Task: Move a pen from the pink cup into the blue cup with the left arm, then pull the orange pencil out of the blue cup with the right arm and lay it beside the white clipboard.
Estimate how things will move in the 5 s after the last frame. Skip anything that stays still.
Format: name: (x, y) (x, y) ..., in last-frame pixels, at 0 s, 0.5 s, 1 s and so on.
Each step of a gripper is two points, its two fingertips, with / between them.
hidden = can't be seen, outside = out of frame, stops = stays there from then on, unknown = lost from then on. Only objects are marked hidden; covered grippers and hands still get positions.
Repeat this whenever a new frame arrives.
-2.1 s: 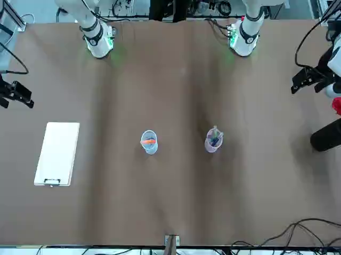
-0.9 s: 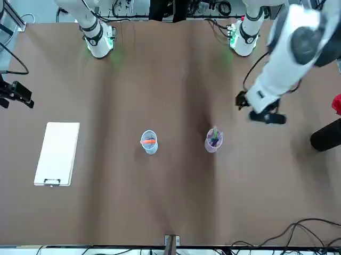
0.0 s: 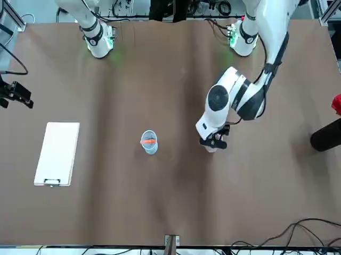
blue pen: hidden hidden hidden hidden hidden hidden hidden (209, 136) (189, 119) (174, 111) (157, 116)
right gripper: (208, 137)/(217, 140) (207, 139)/(216, 142) (207, 139)/(214, 141) (208, 139)/(213, 141) (208, 140)/(212, 141) (208, 140)/(212, 141) (208, 140)/(211, 141) (206, 135)/(210, 136) (187, 120)/(191, 121) (172, 111)/(175, 112) (156, 116)/(160, 117)

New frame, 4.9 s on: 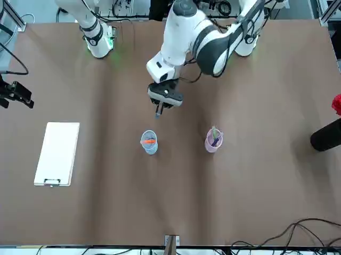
blue pen: (158, 113) (154, 130) (153, 139) (153, 141) (150, 143) stops
left gripper: (34, 103)/(32, 108) (34, 103)/(32, 108) (34, 103)/(32, 108) (34, 103)/(32, 108) (35, 103)/(34, 108) (49, 105)/(48, 111) (83, 119)/(83, 124) (125, 131)/(125, 136) (144, 131)/(144, 136) (145, 134)/(145, 139) (144, 135)/(145, 140)
right gripper: (157, 113)/(161, 114) (152, 127)/(156, 129) (153, 136)/(157, 137) (149, 135)/(158, 138) (151, 134)/(171, 137) (183, 135)/(206, 136) (222, 130)/(236, 134) (269, 107)/(270, 113) (274, 101)/(276, 106) (276, 100)/(278, 105) (281, 104)/(282, 109)

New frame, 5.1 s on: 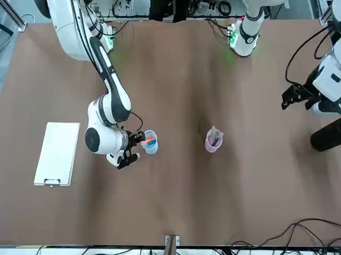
orange pencil: (148, 141) (148, 141) (148, 141) (148, 141) (148, 141) (147, 141) (147, 140) (145, 138) (141, 139) (125, 139) (100, 130)
left gripper: (144, 135)/(145, 140) (147, 136)/(147, 141) (146, 137)/(147, 141) (145, 138)/(146, 142) (145, 139)/(145, 142) (145, 139)/(145, 142) (144, 140)/(145, 142) (143, 137)/(144, 140) (139, 138)/(140, 140) (122, 137)/(122, 140) (96, 129)/(97, 133)

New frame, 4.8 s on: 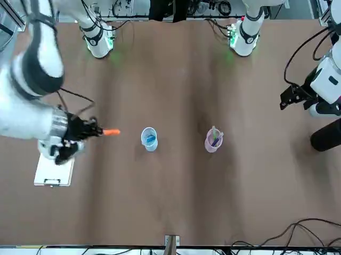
orange pencil: (107, 132) (91, 128) (83, 131) (90, 141) (93, 147) (94, 149) stops
left gripper: (102, 131)/(102, 134) (88, 128)/(89, 131) (81, 132)/(83, 135) (88, 142)/(90, 145) (90, 151)/(92, 153) (93, 158)/(96, 158) (93, 159)/(98, 160) (76, 151)/(79, 153) (55, 140)/(55, 144) (39, 122)/(37, 127) (31, 99)/(30, 105)
right gripper: (280, 105)/(281, 110) (280, 105)/(281, 110) (280, 105)/(281, 110) (280, 105)/(281, 110) (279, 105)/(281, 110) (279, 105)/(280, 110) (278, 106)/(279, 111) (279, 106)/(280, 111) (280, 106)/(281, 111) (282, 104)/(284, 110) (286, 101)/(287, 106)

